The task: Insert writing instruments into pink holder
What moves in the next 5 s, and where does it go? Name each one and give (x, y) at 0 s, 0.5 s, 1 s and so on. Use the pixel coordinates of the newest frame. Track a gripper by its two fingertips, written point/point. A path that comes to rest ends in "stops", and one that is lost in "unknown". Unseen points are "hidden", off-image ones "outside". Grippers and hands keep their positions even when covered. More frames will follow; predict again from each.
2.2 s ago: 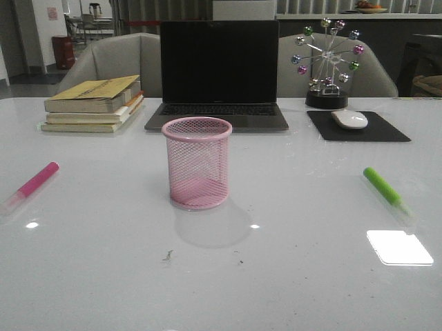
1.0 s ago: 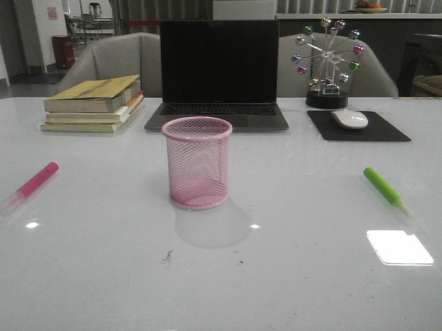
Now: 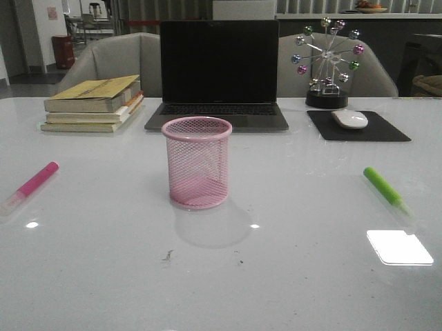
green highlighter pen: (389, 192) (389, 192) (389, 192) (389, 192) (387, 192) (381, 169) (312, 59) (247, 48) (199, 68) (197, 119) (196, 151)
robot's right gripper: outside outside (421, 153)/outside (371, 180)/(404, 179) (366, 191)/(389, 190) (365, 182)/(385, 181) (288, 32)/(308, 32) (221, 18)/(241, 18) (185, 57)/(204, 54) (185, 109)/(205, 105) (187, 69)/(216, 65)

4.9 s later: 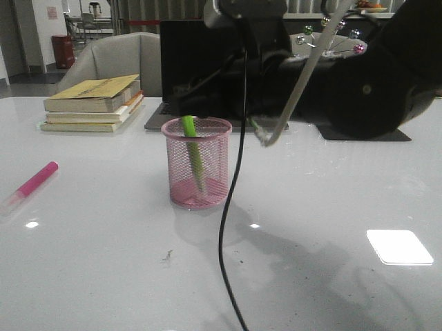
pink highlighter pen: (29, 188) (29, 188) (29, 188) (29, 188) (29, 188) (29, 188) (27, 188) (23, 173) (25, 107) (79, 36) (147, 42)
robot's left gripper: outside outside outside outside (4, 171)/(39, 172) (19, 175)/(46, 177) (22, 179)/(48, 182) (28, 180)/(42, 181) (28, 91)/(42, 91) outside (170, 0)/outside
robot's right gripper: (182, 98)/(210, 92) (289, 36)/(323, 30) outside outside stops

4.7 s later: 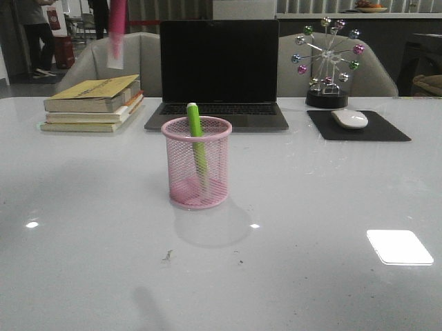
pink highlighter pen: (117, 18) (168, 59) (200, 98) (205, 132) (208, 152) stops
robot's left gripper: outside (197, 26)/(211, 26) (209, 92)/(222, 95) (200, 109)/(228, 115) (164, 54)/(195, 61) outside outside outside outside outside outside

